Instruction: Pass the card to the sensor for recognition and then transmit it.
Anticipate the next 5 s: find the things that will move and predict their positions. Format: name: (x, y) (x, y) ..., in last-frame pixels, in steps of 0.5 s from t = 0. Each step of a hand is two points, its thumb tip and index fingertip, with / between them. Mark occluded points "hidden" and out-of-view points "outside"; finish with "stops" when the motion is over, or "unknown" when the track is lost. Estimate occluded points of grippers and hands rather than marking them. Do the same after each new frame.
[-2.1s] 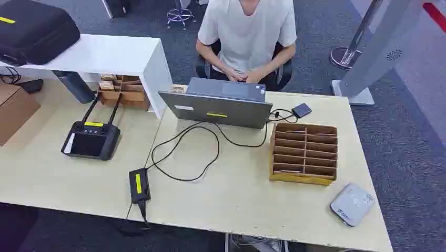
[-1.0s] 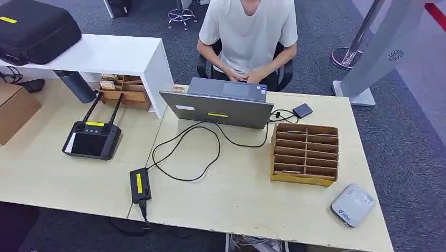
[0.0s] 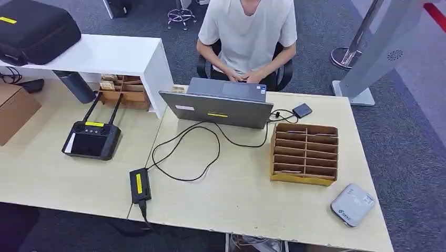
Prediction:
small printed card: (179, 89) (179, 89) (179, 89) (180, 88) (229, 66) (317, 75) (331, 84) (330, 77) (336, 70) (347, 71) (378, 78)
robot hand: outside outside (410, 84)/(445, 38) (364, 82)/(380, 26) (346, 83)/(363, 33) (336, 84)/(352, 37) (327, 88)/(340, 39) (329, 80)/(335, 55) (342, 72)/(343, 61) (351, 72)/(352, 61) (377, 77)/(380, 68)
human hand on the left: (246, 76)/(243, 81) (228, 70)/(224, 76) (211, 64)/(205, 72) (188, 82)/(184, 88) (222, 62)/(226, 66) (302, 71)/(306, 75) (313, 77)/(315, 82) (313, 76)/(314, 81) (312, 68)/(315, 74) (310, 57)/(316, 60) (290, 55)/(293, 59)

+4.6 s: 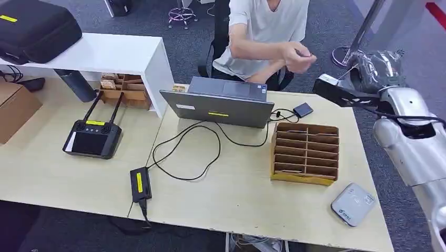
small printed card: (349, 72) (385, 80) (420, 88) (422, 97) (413, 126) (404, 169) (403, 207) (393, 214) (364, 204) (354, 181) (370, 129)
robot hand: (353, 72)/(353, 61) (383, 78)/(387, 69) (414, 84)/(420, 77) (415, 93)/(420, 85) (406, 122)/(411, 114) (399, 165)/(404, 157) (399, 202)/(404, 195) (391, 213)/(392, 204) (366, 205)/(363, 196) (359, 183)/(355, 175) (377, 131)/(378, 120)
human hand on the left: (309, 54)/(316, 58) (285, 55)/(288, 60) (261, 55)/(260, 62) (245, 74)/(243, 80) (246, 74)/(244, 79) (246, 74)/(244, 80) (245, 74)/(243, 80) (245, 74)/(241, 81) stops
human hand on the right: (247, 80)/(250, 84) (246, 80)/(250, 84) (245, 79)/(249, 84) (245, 76)/(249, 81) (245, 75)/(249, 80) (244, 75)/(248, 80) (243, 75)/(246, 80) (241, 75)/(246, 80) (240, 75)/(245, 79) (243, 74)/(246, 79) (255, 71)/(252, 78)

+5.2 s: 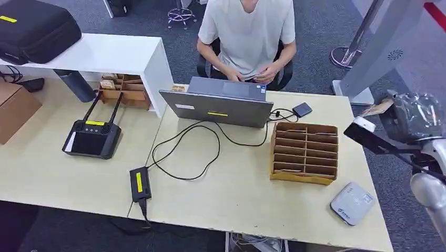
small printed card: (377, 109) (370, 84) (358, 86) (308, 79) (229, 83) (180, 88) stops
robot hand: (384, 111)/(387, 98) (379, 81)/(376, 72) (369, 84)/(366, 74) (357, 97)/(360, 52) (359, 98)/(362, 51) (362, 106)/(365, 54) (350, 130)/(350, 80) (340, 147)/(338, 101) (343, 147)/(341, 102) (346, 142)/(347, 97) (339, 136)/(345, 94)
human hand on the left: (244, 77)/(239, 81) (233, 78)/(230, 83) (233, 78)/(230, 83) (233, 78)/(230, 83) (232, 78)/(230, 83) (232, 77)/(230, 83) (232, 77)/(230, 83) (237, 76)/(233, 82) (246, 75)/(240, 81) stops
human hand on the right: (259, 70)/(254, 77) (326, 65)/(305, 83) (352, 77)/(353, 89) (314, 74)/(313, 80) (235, 79)/(230, 83) (186, 86)/(178, 87) (188, 81)/(180, 80) (210, 74)/(207, 76) (240, 75)/(245, 81) stops

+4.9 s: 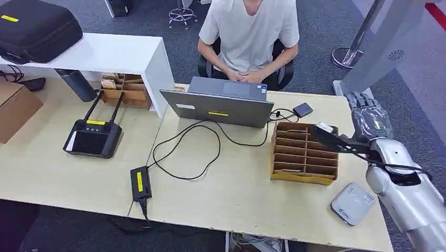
robot hand: (341, 137)/(347, 94) (331, 132)/(336, 92) (323, 129)/(327, 90) (319, 130)/(321, 92) (315, 135)/(321, 96) (314, 139)/(324, 99) (316, 143)/(329, 104) (318, 145)/(333, 107) stops

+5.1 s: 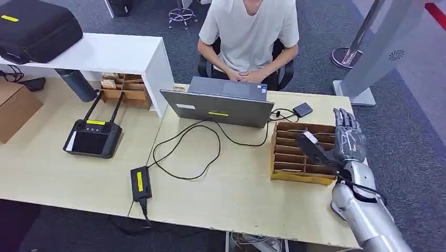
robot hand: (318, 148)/(334, 109) (316, 146)/(332, 108) (315, 140)/(326, 113) (320, 134)/(319, 127) (317, 138)/(323, 114) (314, 141)/(329, 102) (314, 142)/(329, 103) (315, 145)/(330, 106) (324, 146)/(338, 113) (339, 139)/(338, 134) (340, 139)/(338, 134)
human hand on the left: (247, 76)/(242, 81) (247, 76)/(242, 81) (247, 76)/(242, 81) (247, 76)/(242, 81) (245, 78)/(241, 82) stops
human hand on the right: (240, 73)/(243, 80) (240, 73)/(243, 80) (240, 73)/(243, 80) (245, 78)/(249, 85) (273, 100)/(278, 107) (288, 121)/(300, 127) (286, 125)/(299, 131) (285, 118)/(297, 127) (260, 90)/(266, 97) (245, 77)/(247, 82) (245, 76)/(247, 81)

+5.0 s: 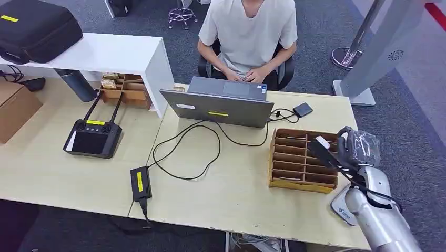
small printed card: (325, 142) (325, 142) (325, 142) (325, 142) (325, 142) (325, 142) (325, 142) (327, 142) (339, 130) hidden (356, 134)
robot hand: (340, 139)/(338, 134) (328, 145)/(343, 109) (325, 144)/(340, 105) (324, 143)/(336, 107) (325, 140)/(330, 119) (326, 138)/(325, 131) (327, 139)/(325, 133) (321, 142)/(329, 113) (320, 147)/(333, 109) (318, 149)/(331, 109) (311, 154)/(322, 112)
human hand on the right: (245, 76)/(247, 81) (245, 76)/(247, 81) (246, 75)/(247, 81) (246, 75)/(247, 81) (246, 75)/(247, 81) (246, 75)/(247, 81) (246, 75)/(247, 81) (246, 75)/(247, 81) (247, 74)/(247, 81) (263, 81)/(264, 87) (346, 111)/(345, 119)

